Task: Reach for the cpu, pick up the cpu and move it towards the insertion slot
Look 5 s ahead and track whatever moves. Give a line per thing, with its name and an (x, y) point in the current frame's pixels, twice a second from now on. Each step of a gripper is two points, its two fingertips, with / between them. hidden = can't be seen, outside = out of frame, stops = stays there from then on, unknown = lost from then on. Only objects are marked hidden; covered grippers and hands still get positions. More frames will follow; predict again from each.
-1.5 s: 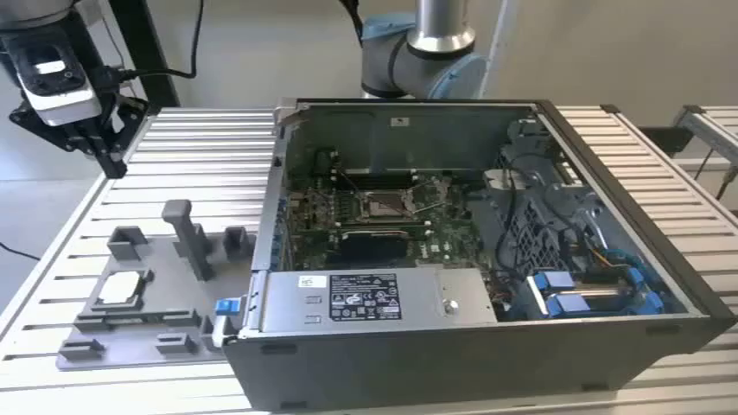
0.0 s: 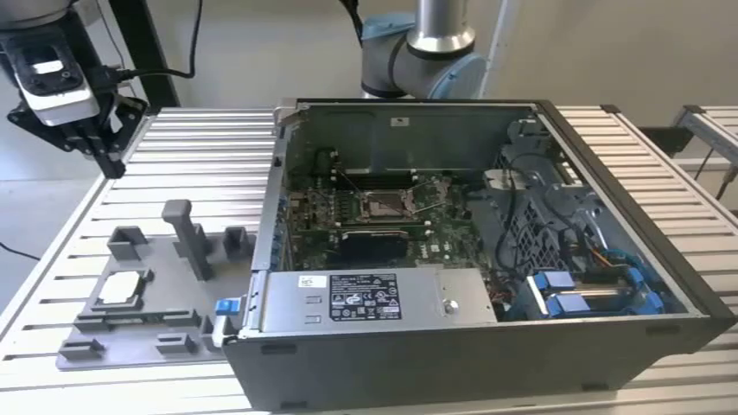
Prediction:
gripper: (114, 168)/(114, 168) (104, 169)/(104, 169) (92, 176)/(92, 176) (80, 183)/(80, 183) (72, 186)/(72, 186) (72, 186)/(72, 186) (80, 184)/(61, 184) (108, 178)/(22, 178) stops

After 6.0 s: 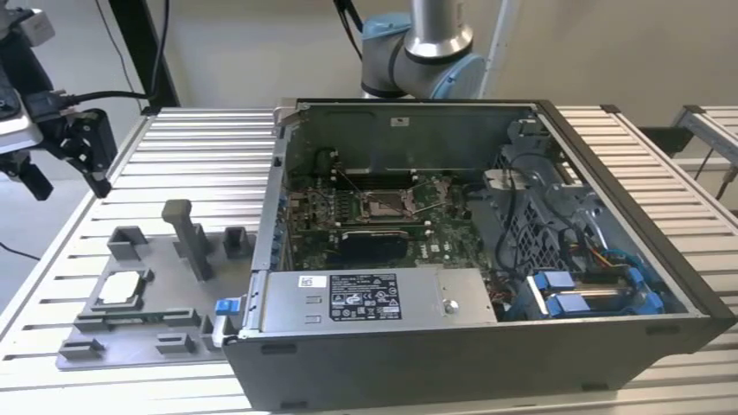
gripper: (110, 182)/(25, 182) (110, 183)/(26, 184) (111, 185)/(27, 186) (114, 190)/(30, 190) (116, 194)/(34, 194) (118, 198)/(36, 199) (120, 202)/(39, 202) (122, 205)/(42, 206) (123, 209)/(45, 210) (126, 214)/(48, 215) (128, 219)/(52, 220)

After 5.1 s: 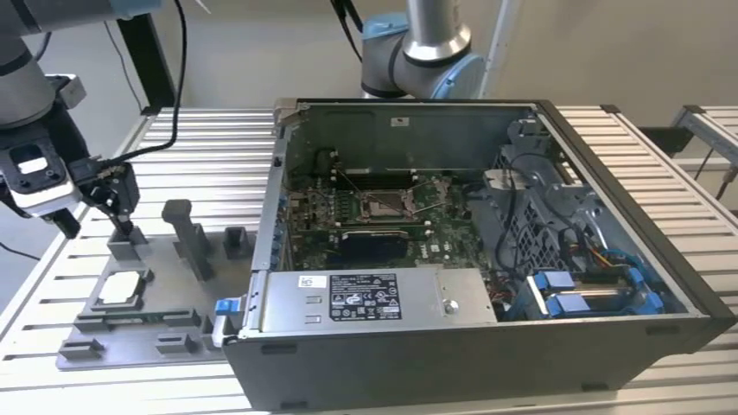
gripper: (129, 220)/(53, 221) (131, 225)/(55, 227) (132, 231)/(58, 233) (134, 237)/(60, 239) (136, 243)/(63, 245) (137, 248)/(65, 250) (138, 253)/(67, 256) (138, 257)/(68, 260) (139, 261)/(68, 263) (140, 265)/(70, 267) (140, 270)/(71, 273)

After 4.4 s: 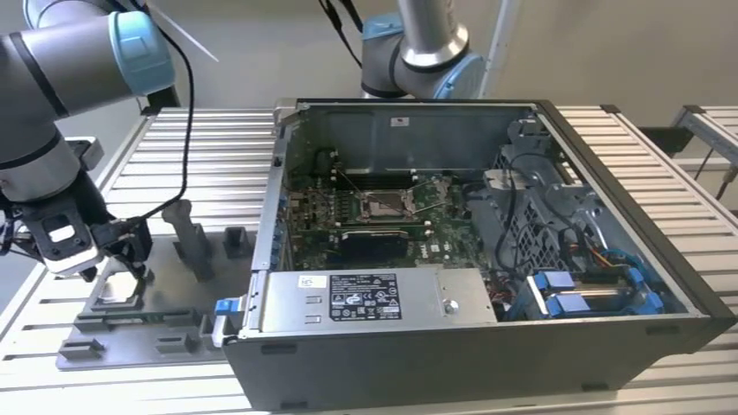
gripper: (139, 264)/(70, 266) (140, 269)/(71, 272) (141, 273)/(72, 276) (142, 275)/(74, 278) (143, 276)/(75, 279) (143, 277)/(75, 279) (143, 277)/(75, 279) (143, 277)/(75, 279) (113, 283)/(113, 283) stops

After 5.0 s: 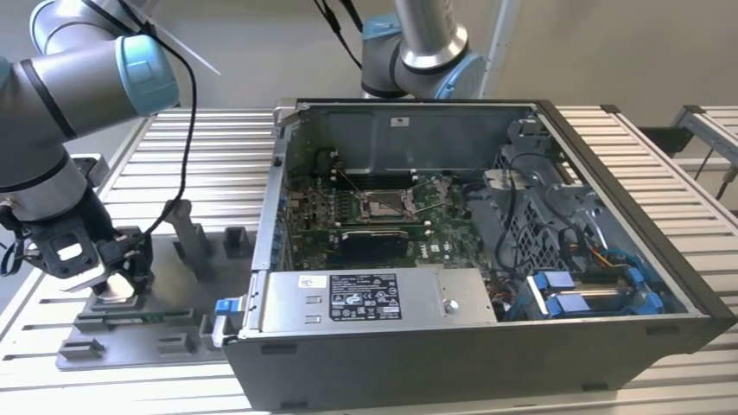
silver square CPU: (120, 287) (119, 286) (115, 281) (111, 276) (107, 271) (103, 267) (95, 256) (88, 248) (78, 235) (68, 223) (58, 210)
gripper: (113, 283)/(113, 283) (113, 282)/(113, 282) (110, 278)/(110, 278) (107, 273)/(107, 273) (105, 270)/(105, 270) (102, 266)/(102, 266) (96, 256)/(96, 256) (88, 245)/(88, 245) (80, 233)/(80, 233) (72, 221)/(72, 221) (63, 207)/(63, 207)

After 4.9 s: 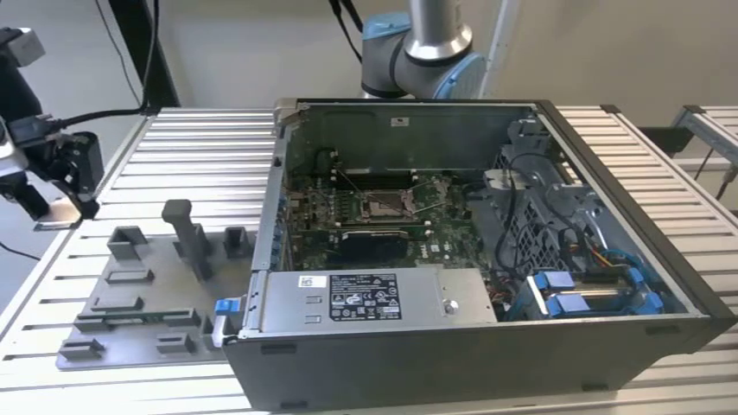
silver square CPU: (60, 213) (48, 198) (42, 190) (40, 187) (41, 187) (53, 186) (69, 185) (86, 184) (103, 184) (118, 183) (132, 182)
gripper: (65, 210)/(65, 210) (55, 196)/(55, 196) (47, 183)/(47, 183) (47, 183)/(47, 183) (48, 183)/(48, 183) (60, 183)/(60, 183) (78, 184)/(78, 184) (95, 184)/(95, 184) (112, 184)/(112, 184) (126, 184)/(126, 184) (141, 184)/(141, 184)

